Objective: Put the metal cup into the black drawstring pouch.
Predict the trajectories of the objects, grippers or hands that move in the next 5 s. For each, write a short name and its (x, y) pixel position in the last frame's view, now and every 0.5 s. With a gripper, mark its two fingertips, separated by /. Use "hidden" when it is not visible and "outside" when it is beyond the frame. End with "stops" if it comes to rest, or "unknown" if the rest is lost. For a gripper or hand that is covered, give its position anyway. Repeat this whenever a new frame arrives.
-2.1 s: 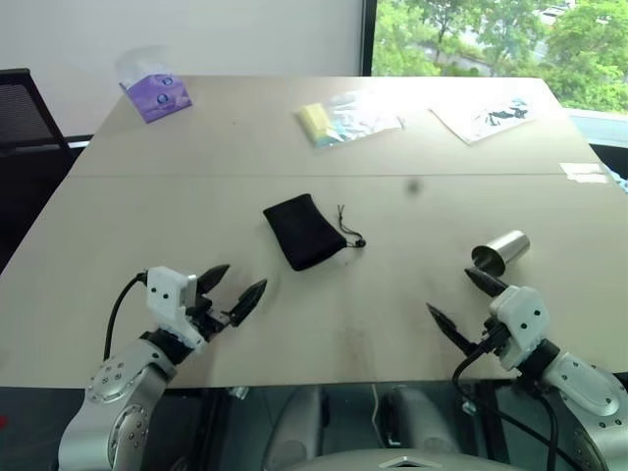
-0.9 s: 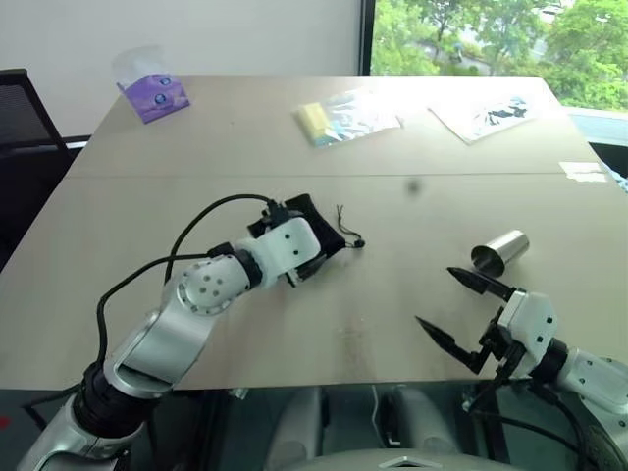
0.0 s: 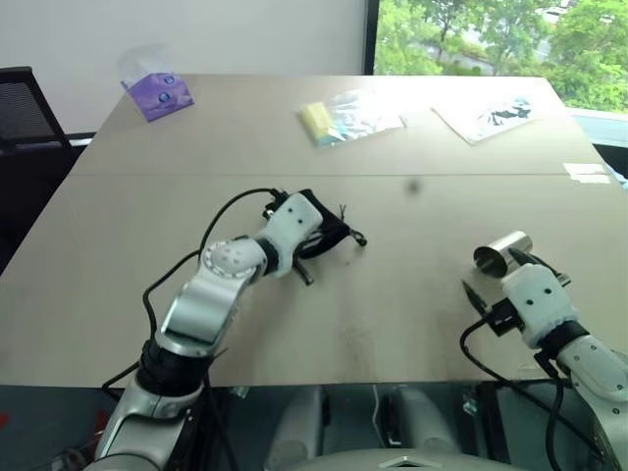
black drawstring pouch: (311, 226) (319, 218) (332, 219) (331, 223) (329, 220) (316, 199) (302, 184) (314, 189) (312, 206) (299, 201) (301, 202)
metal cup: (503, 253) (509, 256) (441, 245) (379, 243) (363, 250) hidden hidden hidden (357, 223) (394, 229) (398, 227)
left gripper: (324, 233)/(327, 236) (330, 219)/(332, 223) (345, 215)/(347, 219) (355, 225)/(357, 229) (360, 227)/(362, 231) (357, 204)/(359, 207) (343, 189)/(345, 193) (341, 189)/(344, 193) (325, 187)/(328, 191) (313, 184)/(316, 188) (315, 186)/(318, 190)
right gripper: (462, 280)/(508, 248) (493, 264)/(506, 254) (443, 246)/(453, 235) (383, 239)/(388, 229) (350, 231)/(355, 224) (326, 207)/(331, 200) (309, 189)/(315, 182) (320, 196)/(332, 178) (347, 229)/(374, 190) (374, 255)/(405, 218) (398, 242)/(416, 211)

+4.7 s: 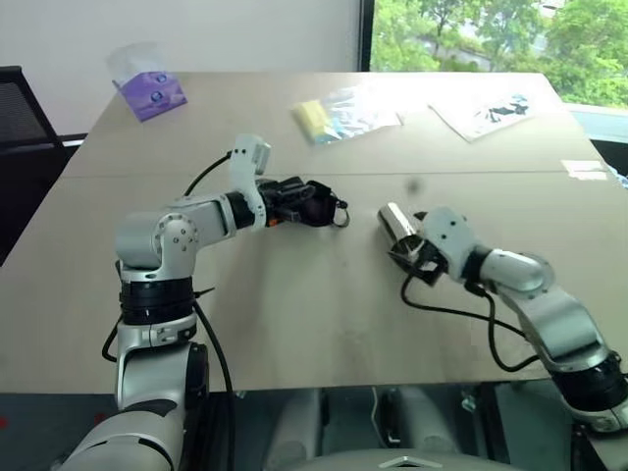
black drawstring pouch: (300, 201) (302, 202) (299, 204) (292, 205) (287, 207) (282, 208) (283, 209) (276, 206) (266, 203) (278, 190) (274, 191)
metal cup: (399, 229) (396, 227) (375, 223) (352, 224) (334, 231) (316, 238) (319, 246) (317, 232) (302, 231) hidden hidden
left gripper: (313, 185)/(316, 189) (316, 186)/(319, 190) (311, 189)/(314, 193) (305, 194)/(308, 198) (301, 198)/(304, 202) (297, 202)/(300, 206) (304, 204)/(307, 208) (290, 194)/(293, 198) (284, 193)/(286, 197) (311, 207)/(314, 211) (307, 183)/(310, 186)
right gripper: (388, 252)/(414, 215) (404, 235)/(418, 208) (387, 227)/(396, 210) (370, 223)/(375, 214) (349, 230)/(354, 222) (329, 237)/(334, 230) (331, 247)/(337, 240) (329, 236)/(335, 229) (313, 235)/(318, 228) (302, 216)/(307, 209) (285, 204)/(290, 197)

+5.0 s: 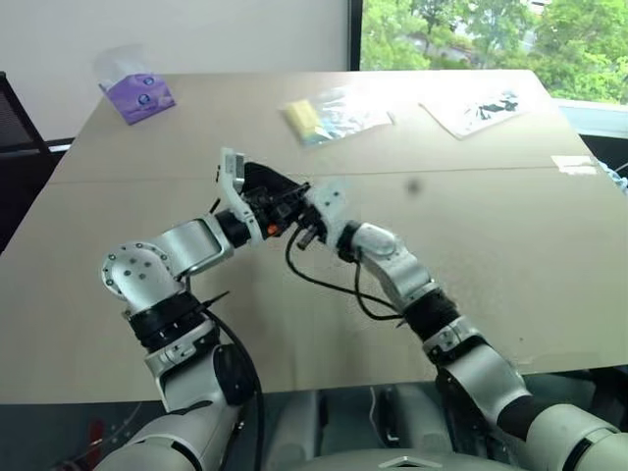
black drawstring pouch: (274, 191) (277, 194) (285, 202) (292, 209) (290, 203) (283, 196) (297, 208) (323, 216) (335, 220) stops
metal cup: hidden hidden hidden (299, 219) (294, 210) (286, 202) hidden hidden hidden hidden hidden
left gripper: (307, 183)/(310, 186) (313, 174)/(316, 178) (317, 176)/(320, 180) (305, 180)/(308, 184) (290, 172)/(293, 176) (278, 164)/(281, 168) (283, 177)/(295, 180) (330, 163)/(352, 174) (383, 156)/(387, 171) (371, 192)/(375, 202) (362, 207)/(376, 228)
right gripper: (285, 204)/(290, 197) (287, 204)/(293, 197) (283, 219)/(299, 194) (307, 228)/(332, 191) (313, 226)/(333, 191) (309, 206)/(319, 189) (348, 173)/(352, 167) (374, 146)/(378, 141) (380, 136)/(384, 132) (438, 155)/(442, 150) (458, 195)/(477, 180)

